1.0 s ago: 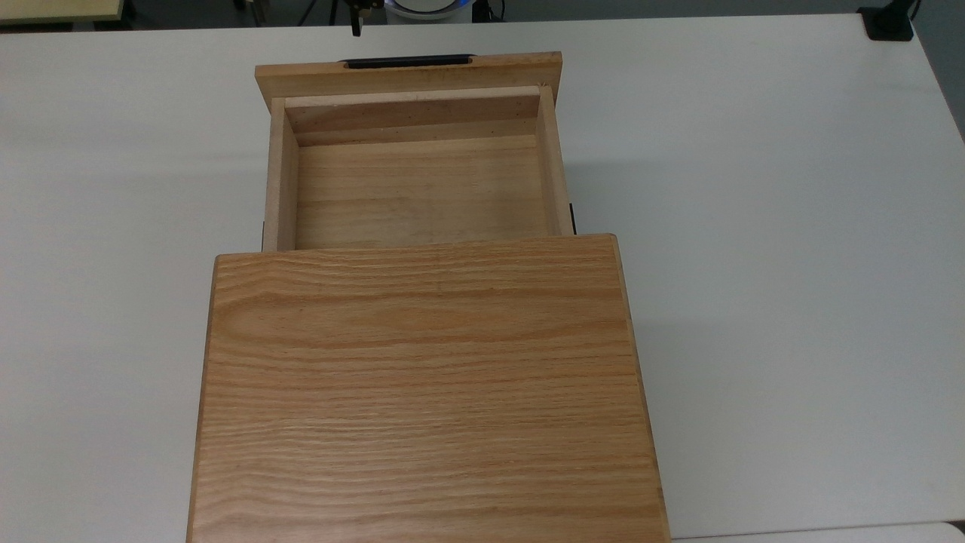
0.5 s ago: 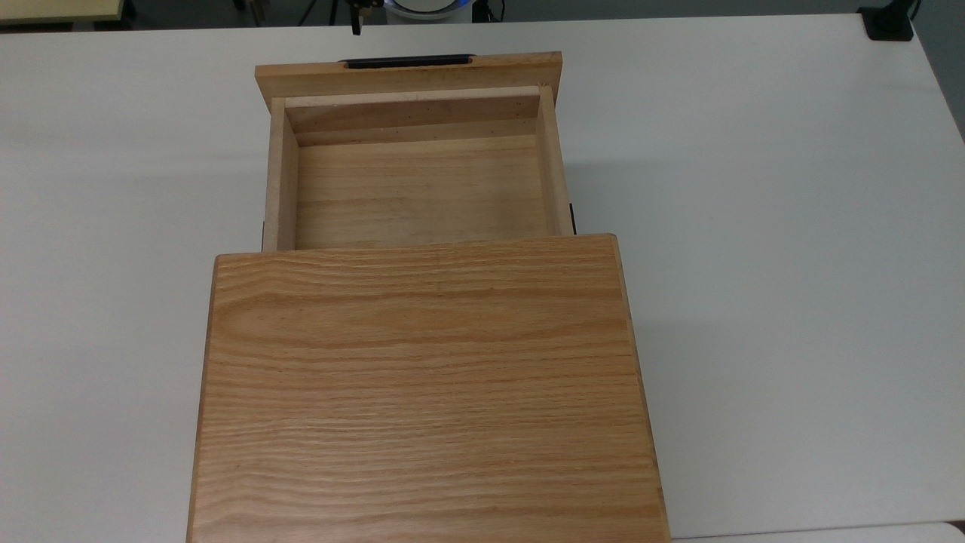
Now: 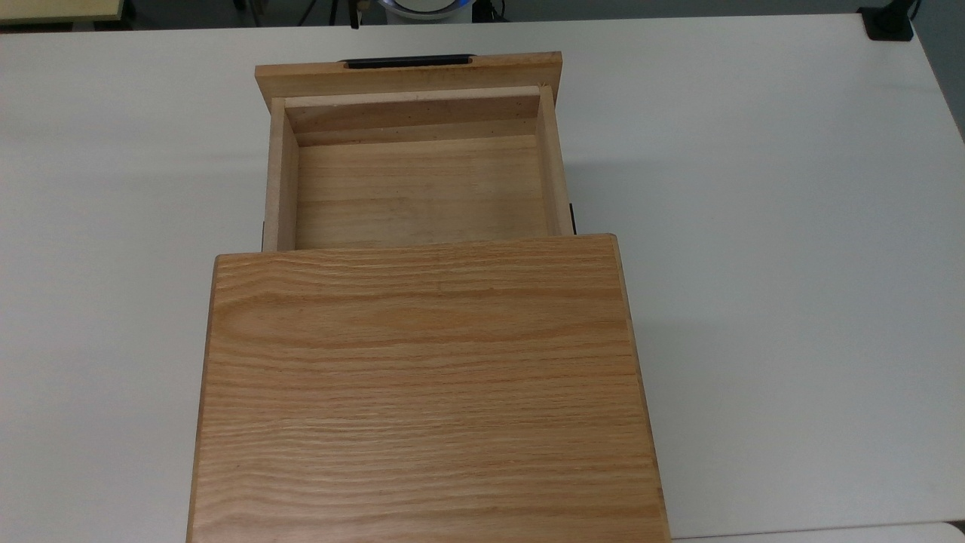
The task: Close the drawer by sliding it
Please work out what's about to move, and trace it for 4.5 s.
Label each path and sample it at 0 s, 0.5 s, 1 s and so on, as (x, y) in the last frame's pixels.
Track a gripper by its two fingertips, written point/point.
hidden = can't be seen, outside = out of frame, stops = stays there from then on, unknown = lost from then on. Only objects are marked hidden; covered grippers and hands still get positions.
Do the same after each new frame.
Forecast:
wooden drawer with black handle: (418, 184) (418, 184) (418, 184) (418, 198) (420, 278) (423, 355) (425, 384) stops
black robot gripper: (353, 27)/(357, 27) (365, 19)/(370, 19) (393, 33)/(399, 33) (419, 83)/(427, 83) (429, 161)/(438, 161) (434, 234)/(441, 234) (431, 256)/(445, 256) (413, 186)/(428, 186) (366, 63)/(440, 62) (351, 56)/(443, 62)

